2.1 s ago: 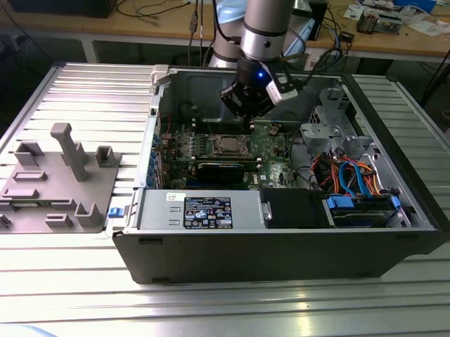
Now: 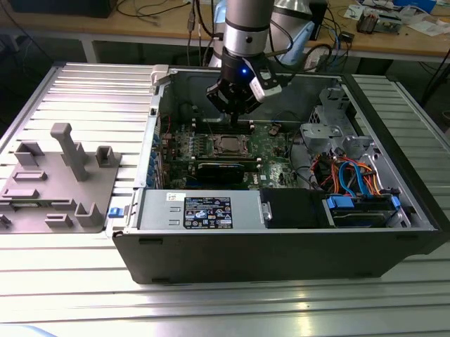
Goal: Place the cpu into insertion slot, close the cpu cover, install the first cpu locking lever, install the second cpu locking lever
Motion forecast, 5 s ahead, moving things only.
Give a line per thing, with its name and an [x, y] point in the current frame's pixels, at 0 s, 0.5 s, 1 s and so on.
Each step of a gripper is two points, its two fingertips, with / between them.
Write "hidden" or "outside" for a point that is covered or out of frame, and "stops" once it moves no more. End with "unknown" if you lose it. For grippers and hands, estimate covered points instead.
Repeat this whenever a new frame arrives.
gripper: [232, 125]/[232, 125] [227, 125]/[226, 125] [221, 125]/[221, 125] [216, 124]/[216, 124] [211, 124]/[211, 124] [209, 123]/[209, 123] [207, 122]/[206, 122] [201, 121]/[200, 121] [199, 119]/[198, 119] stops

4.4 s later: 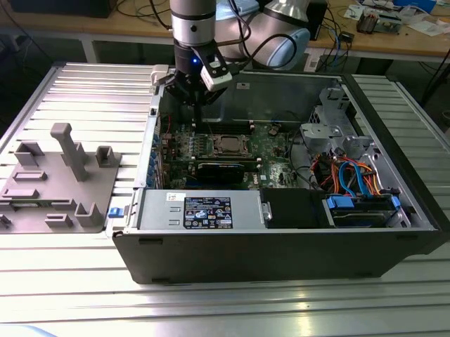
gripper: [198, 117]/[197, 117] [198, 116]/[198, 116] [199, 116]/[198, 116] [201, 116]/[201, 116] [203, 116]/[203, 116] [205, 116]/[204, 116] [206, 116]/[206, 116] [208, 116]/[207, 116] stops

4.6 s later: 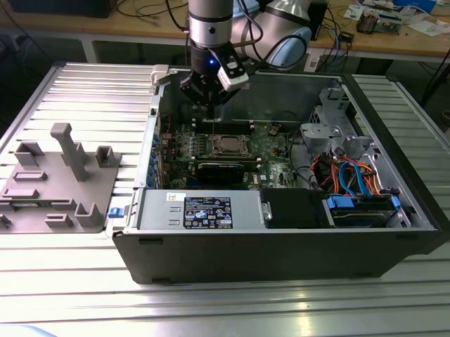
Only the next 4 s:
metal cpu locking lever: [214, 122] [214, 122] [218, 124] [226, 128] stops
gripper: [210, 117]/[210, 117] [211, 117]/[211, 117] [213, 117]/[213, 117] [215, 118]/[215, 118] [216, 120]/[215, 120] [217, 122]/[217, 122] [219, 123]/[218, 123] stops

